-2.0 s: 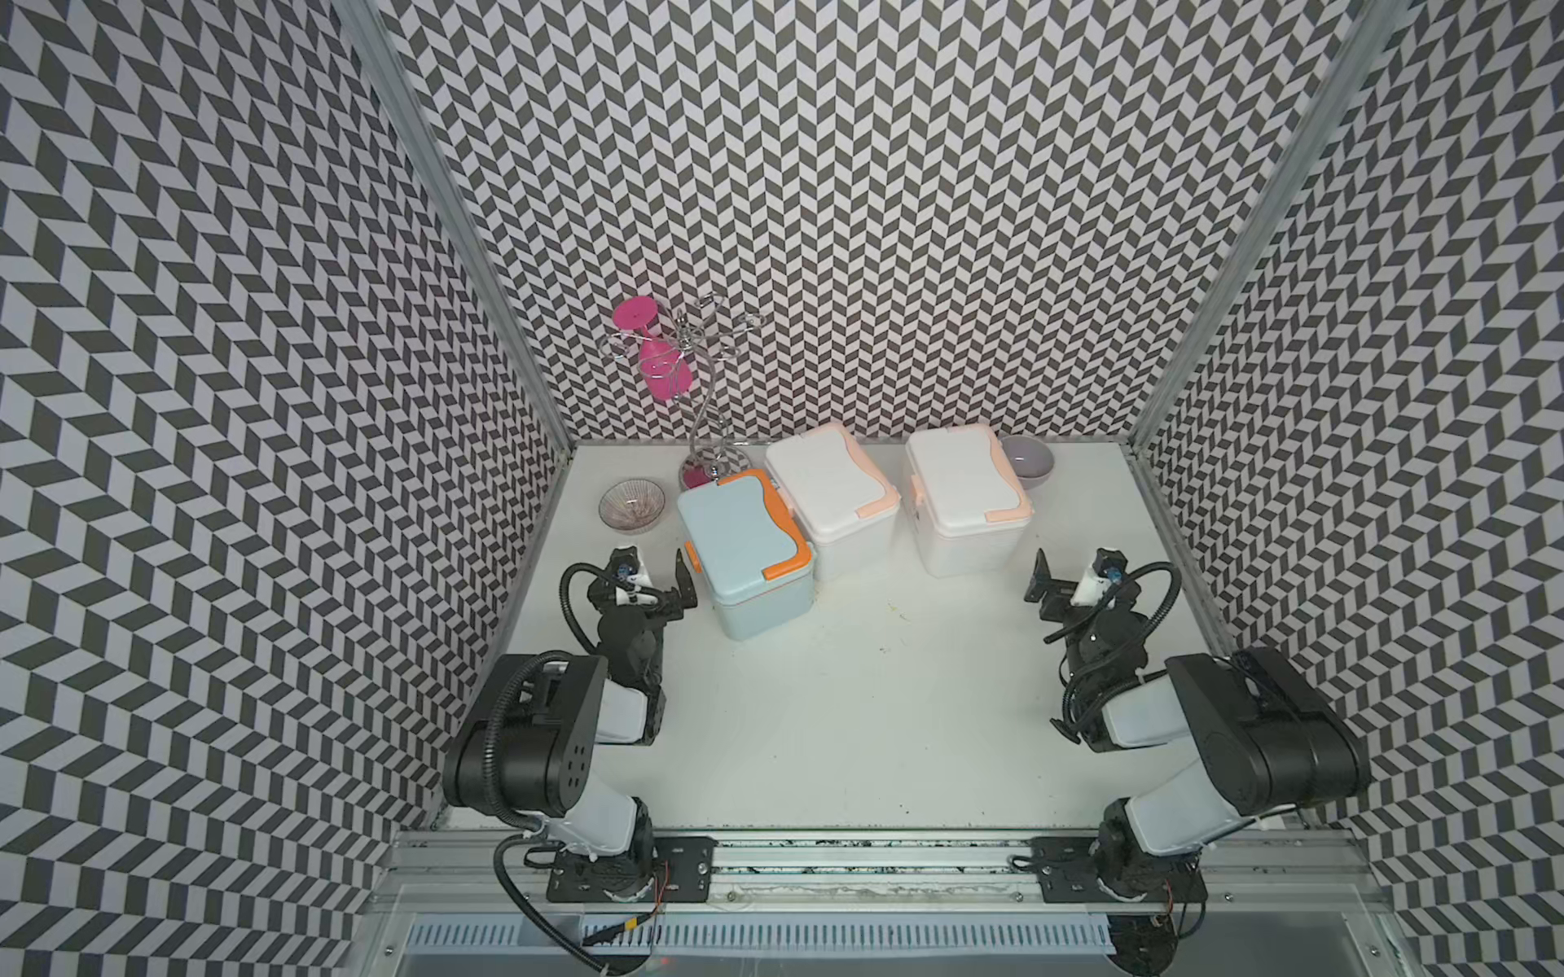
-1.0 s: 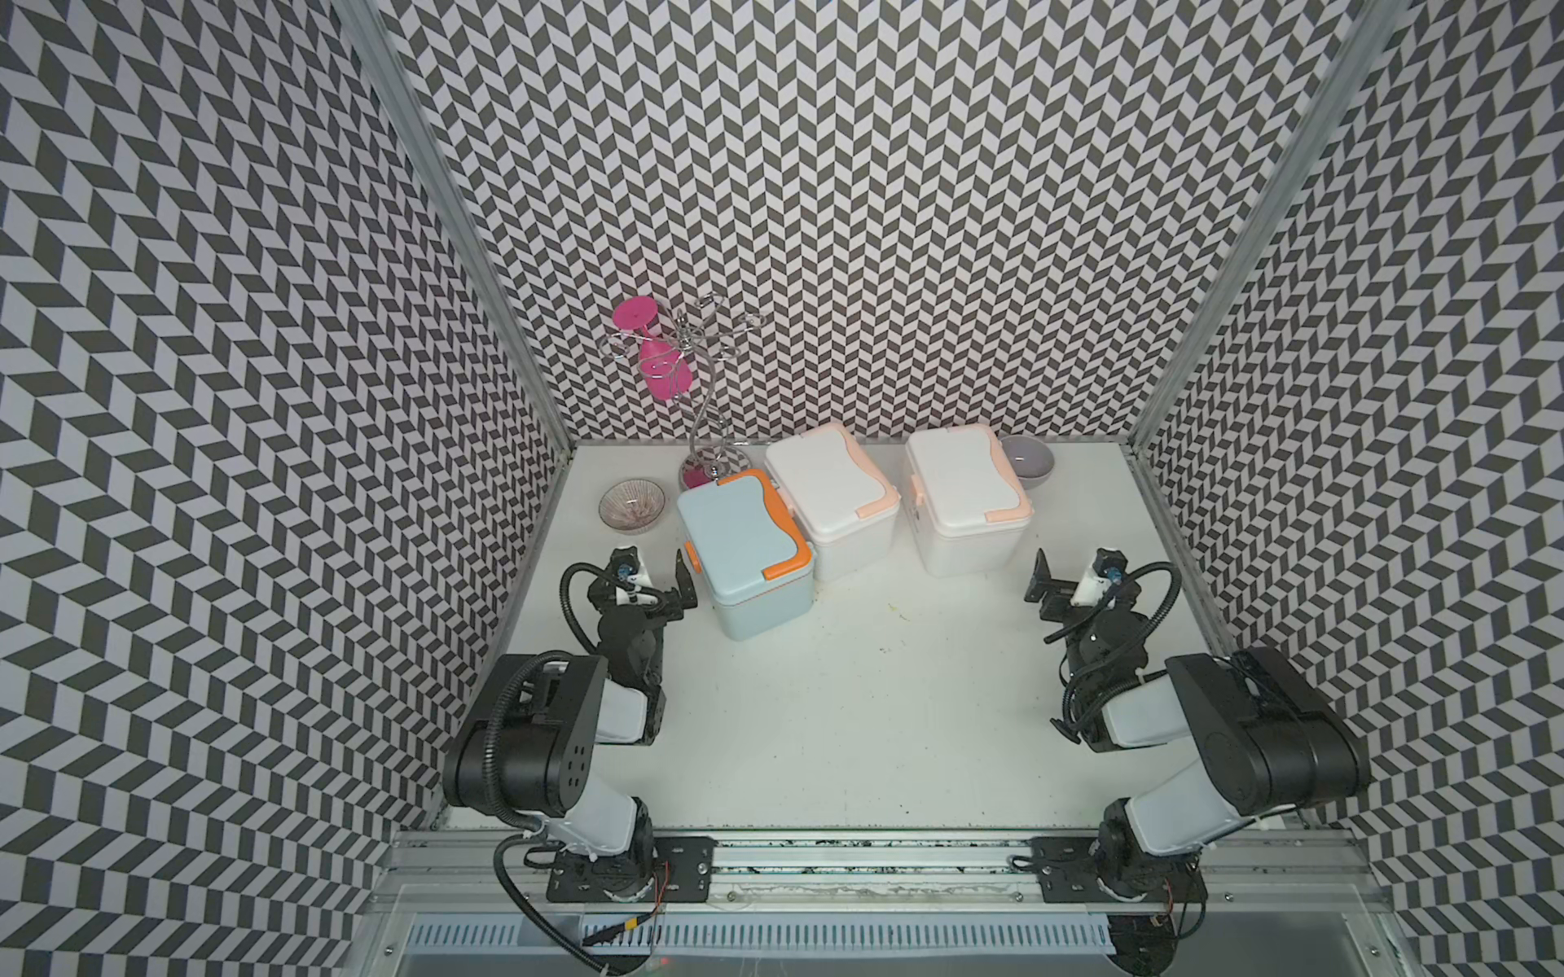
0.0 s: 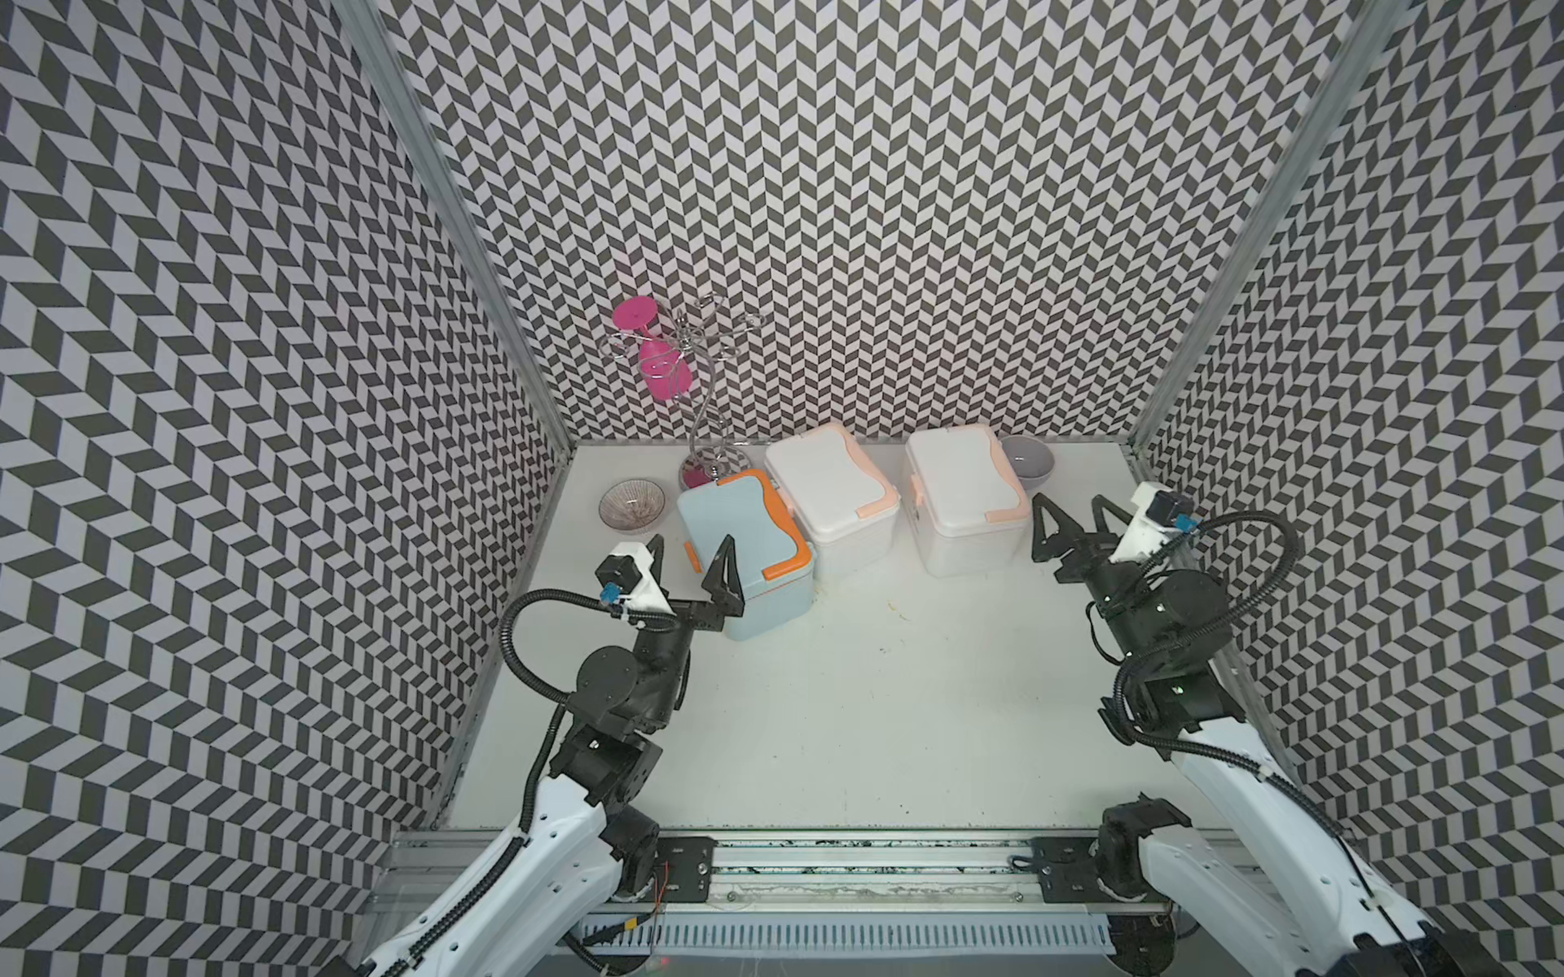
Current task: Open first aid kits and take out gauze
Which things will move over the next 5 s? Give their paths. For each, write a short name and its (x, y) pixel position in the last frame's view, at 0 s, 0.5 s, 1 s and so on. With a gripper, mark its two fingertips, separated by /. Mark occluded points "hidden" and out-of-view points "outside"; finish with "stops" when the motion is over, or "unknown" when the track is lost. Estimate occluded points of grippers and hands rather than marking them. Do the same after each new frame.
blue first aid box with orange handle: (745, 554) (745, 554) (745, 554) (745, 554) (738, 558) (771, 579) (815, 603) (854, 624) (874, 630) (890, 634) (898, 638)
robot's left gripper: (661, 536)/(727, 536) (674, 575)/(737, 564) (660, 590)/(715, 568) (671, 586)/(724, 567) (655, 573)/(699, 543) (693, 576)/(733, 550) (747, 605)/(793, 589) (812, 638)/(860, 637) (808, 628)/(854, 631) (826, 643)/(867, 646) (853, 674)/(892, 682)
robot's right gripper: (1039, 494)/(1094, 498) (877, 519)/(906, 507) (762, 520)/(790, 510) (760, 496)/(798, 488) (743, 522)/(780, 510) (751, 546)/(786, 534) (815, 607)/(850, 594) (878, 663)/(926, 648) (936, 598)/(986, 603) (910, 613)/(938, 610) (934, 652)/(968, 646)

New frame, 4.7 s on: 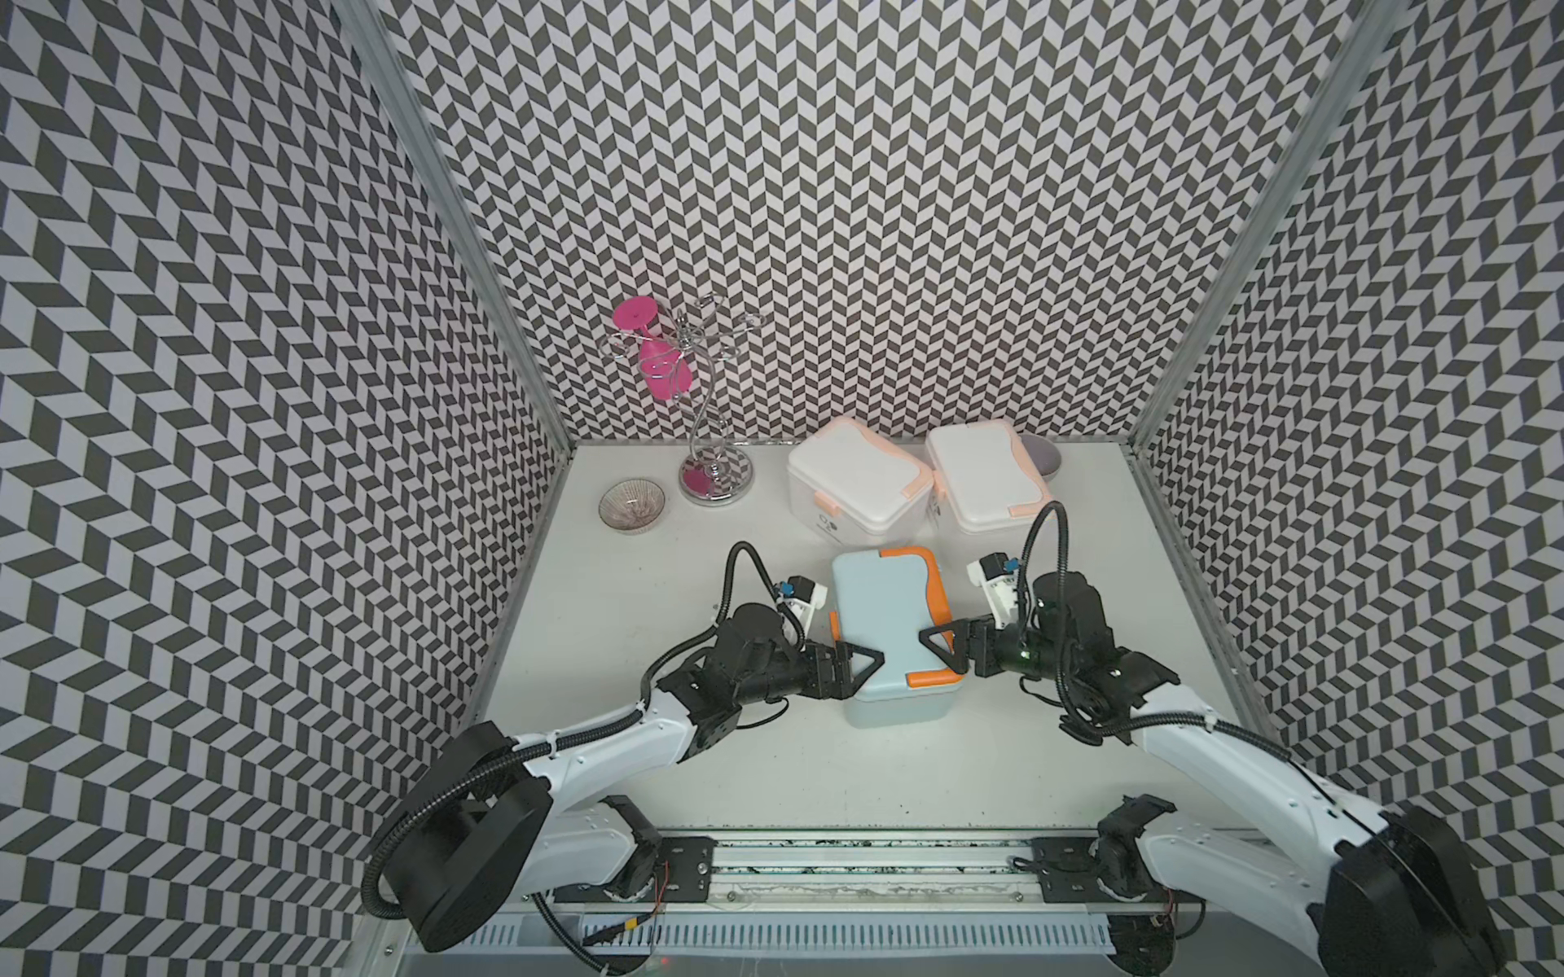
robot's left gripper: (844, 656)/(884, 662) (832, 659)/(869, 663) (825, 652)/(846, 650) (845, 666)/(852, 657) (852, 673)/(855, 656) (852, 653)/(854, 642) (854, 647)/(858, 636) (852, 628)/(863, 618) (852, 634)/(868, 622) stops
robot's right gripper: (918, 637)/(946, 631) (941, 641)/(984, 637) (933, 605)/(978, 608) (928, 618)/(954, 616) (929, 622)/(954, 620) (927, 622)/(953, 619) (930, 617)/(955, 614) (932, 610)/(957, 608) stops

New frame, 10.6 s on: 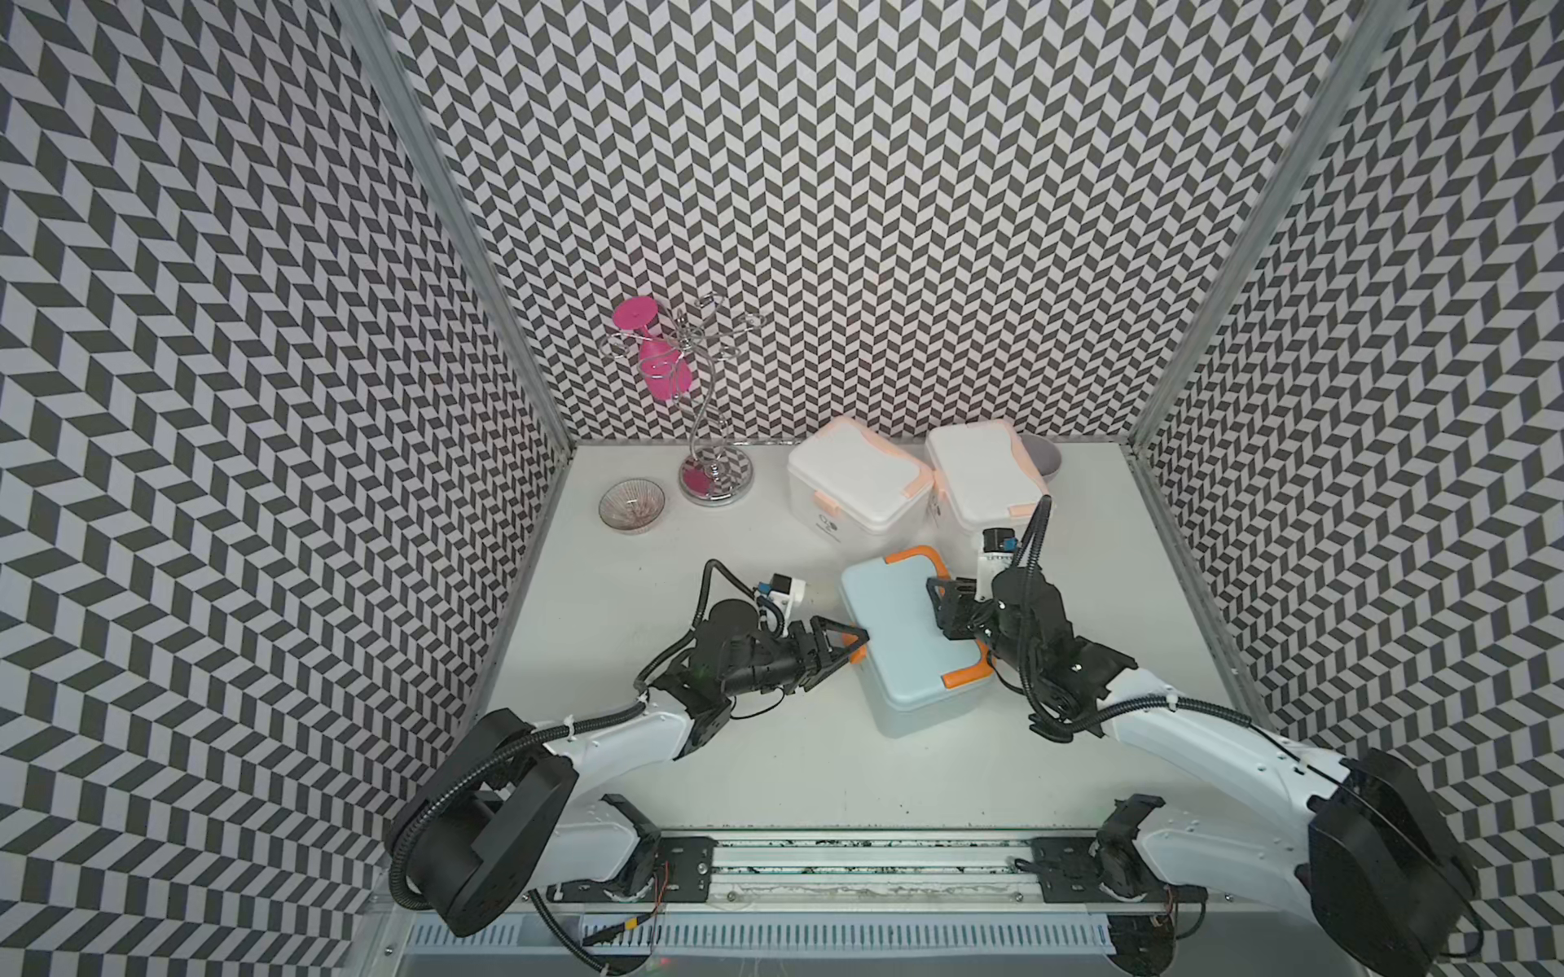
robot's left gripper: (853, 654)/(868, 637) (853, 643)/(873, 625) (846, 631)/(874, 612) (835, 640)/(863, 625) (809, 654)/(834, 639) (839, 631)/(882, 618) (826, 639)/(869, 627) (796, 663)/(835, 650) (788, 658)/(829, 642) (829, 650)/(873, 634) (827, 649)/(870, 631)
robot's right gripper: (926, 589)/(952, 589) (924, 589)/(950, 589) (923, 589)/(949, 589) (922, 589)/(947, 589) (920, 589)/(946, 589) (919, 588)/(945, 588) (919, 587)/(945, 587) (919, 588)/(945, 587) (919, 594)/(949, 594) (933, 624)/(956, 622) (920, 629)/(941, 626)

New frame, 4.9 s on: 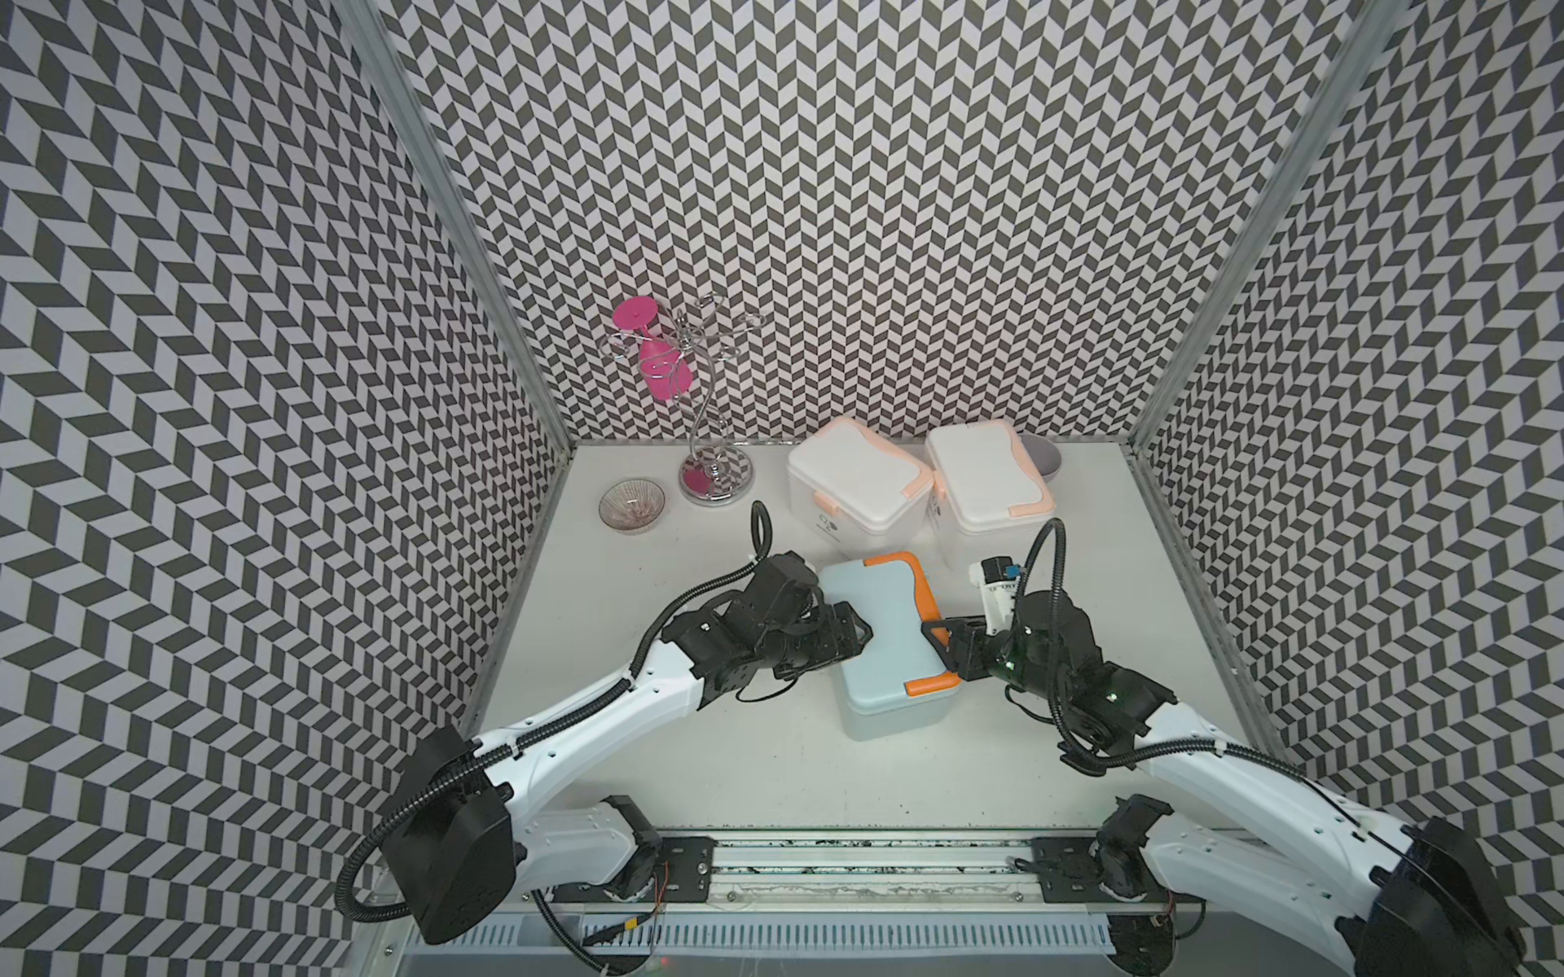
robot's left gripper: (828, 650)/(872, 633) (823, 643)/(866, 626) (823, 640)/(866, 623) (823, 638)/(869, 620) (824, 636)/(868, 616) (828, 611)/(869, 591) (819, 627)/(863, 607) stops

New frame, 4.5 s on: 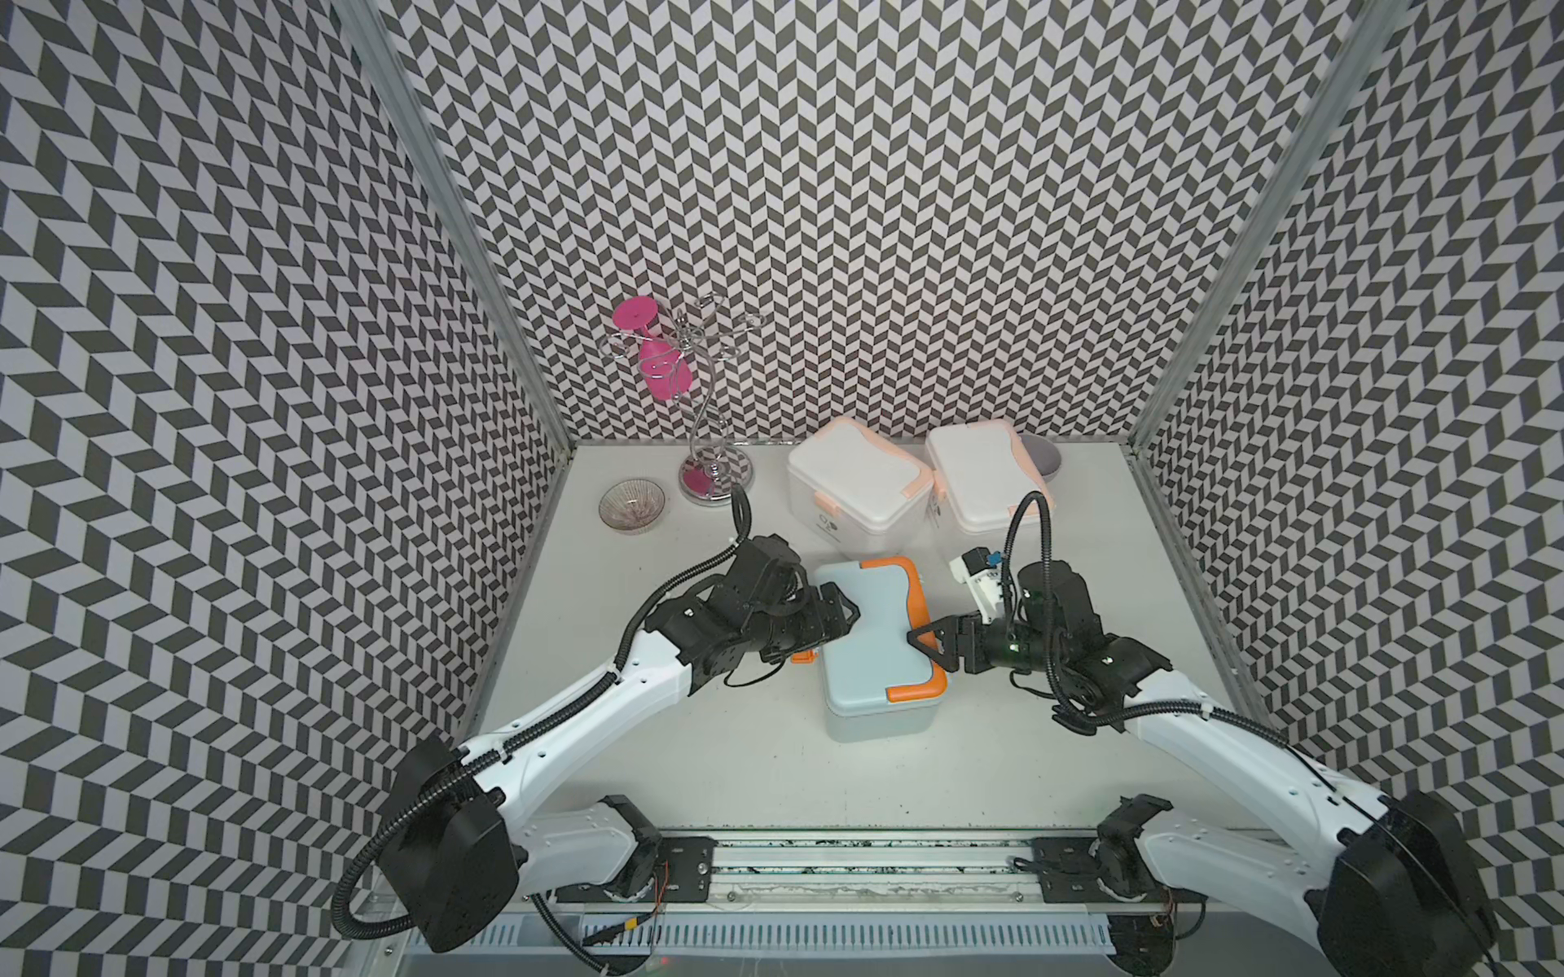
blue first aid box with orange handle: (877, 647) (877, 647) (877, 647) (879, 645) (884, 643) (890, 643) (897, 644) (902, 644) stops
robot's left gripper: (812, 632)/(857, 612) (813, 633)/(859, 613) (815, 635)/(861, 615) (815, 635)/(859, 614) (833, 622)/(871, 600) (860, 611)/(896, 590) (925, 576)/(965, 558) (983, 547)/(1027, 533) (929, 544)/(977, 538) (849, 579)/(892, 574) (841, 643)/(881, 639)
robot's right gripper: (907, 637)/(931, 632) (906, 639)/(930, 633) (905, 640)/(929, 635) (902, 635)/(926, 631) (907, 623)/(941, 619) (931, 602)/(974, 600) (978, 580)/(1025, 580) (995, 584)/(1037, 578) (972, 597)/(1004, 588) stops

